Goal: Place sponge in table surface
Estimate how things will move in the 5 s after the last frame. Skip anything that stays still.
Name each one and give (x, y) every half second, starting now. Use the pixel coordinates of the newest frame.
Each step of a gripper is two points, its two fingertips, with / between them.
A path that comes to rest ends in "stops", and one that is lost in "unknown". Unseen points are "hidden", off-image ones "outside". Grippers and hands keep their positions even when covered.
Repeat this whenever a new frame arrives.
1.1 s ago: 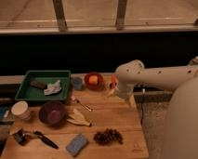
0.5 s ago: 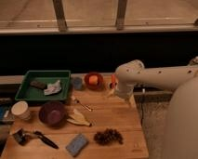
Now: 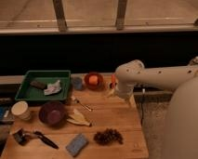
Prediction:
robot's right gripper: (109, 98)/(129, 106) (109, 98)/(129, 106) (109, 98)/(129, 106) (104, 98)/(125, 104) (87, 109)/(108, 112) (81, 117)/(103, 118) (76, 123)/(98, 121) (70, 135)/(93, 131) (69, 140)/(92, 136) (71, 144)/(89, 141) (76, 145)/(81, 144)

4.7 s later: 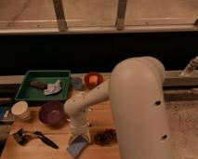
blue sponge: (77, 146) (75, 147) (85, 131) (94, 115) (101, 104) (103, 103) (105, 100) (107, 101) (110, 102) (110, 104) (110, 105)
robot's right gripper: (73, 145)/(86, 143) (78, 143)/(80, 143) (84, 128)/(86, 128) (93, 109)/(95, 110) (105, 101)/(107, 101) (104, 102)/(105, 103) (108, 98)/(109, 98) (110, 99)/(111, 100) (110, 99)/(118, 102) (104, 98)/(122, 105) (102, 100)/(121, 106)

